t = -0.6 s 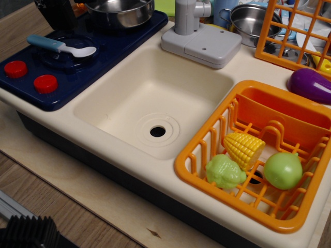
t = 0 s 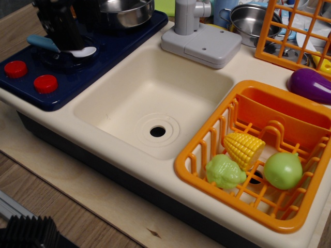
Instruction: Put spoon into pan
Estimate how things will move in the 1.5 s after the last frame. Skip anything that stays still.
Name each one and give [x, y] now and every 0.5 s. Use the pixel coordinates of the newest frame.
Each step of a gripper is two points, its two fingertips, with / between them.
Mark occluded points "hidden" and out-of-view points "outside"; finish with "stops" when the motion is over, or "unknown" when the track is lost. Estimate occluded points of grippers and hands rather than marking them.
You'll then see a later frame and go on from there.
black robot gripper: [81, 49]/[99, 23] [83, 65]/[94, 41] [87, 70]/[95, 54] outside

